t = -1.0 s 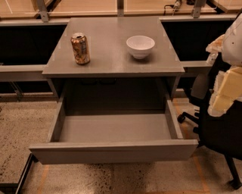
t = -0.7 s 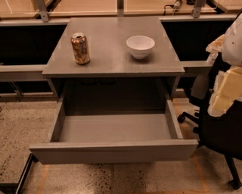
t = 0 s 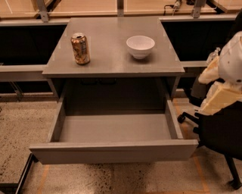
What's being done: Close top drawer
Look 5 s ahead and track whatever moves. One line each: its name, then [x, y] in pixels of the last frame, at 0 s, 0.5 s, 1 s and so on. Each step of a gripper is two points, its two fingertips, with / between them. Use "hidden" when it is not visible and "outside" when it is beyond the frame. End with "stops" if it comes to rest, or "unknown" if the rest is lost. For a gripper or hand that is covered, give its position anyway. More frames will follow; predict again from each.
gray top drawer: [114, 123] [114, 123] [114, 123] [114, 123] [114, 123] [114, 121] [114, 113] [114, 105] [114, 102] stops
robot gripper with yellow fingers: [200, 80]/[200, 112] [195, 103]/[194, 114] [193, 108]/[193, 113] [182, 133]/[182, 138] [172, 150]/[173, 156] [163, 157]/[165, 162] [158, 150]/[159, 154] [152, 142]/[154, 146] [151, 140]/[152, 144] [146, 129]/[148, 133] [144, 111]/[145, 116]

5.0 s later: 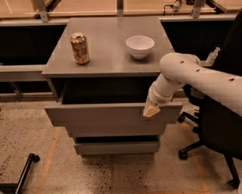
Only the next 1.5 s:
gray top drawer: [114, 101] [114, 98] [114, 95] [114, 93]
robot gripper with yellow fingers: [144, 111]/[145, 116] [144, 105]/[147, 121] [145, 98]/[148, 126] [145, 93]/[149, 129]

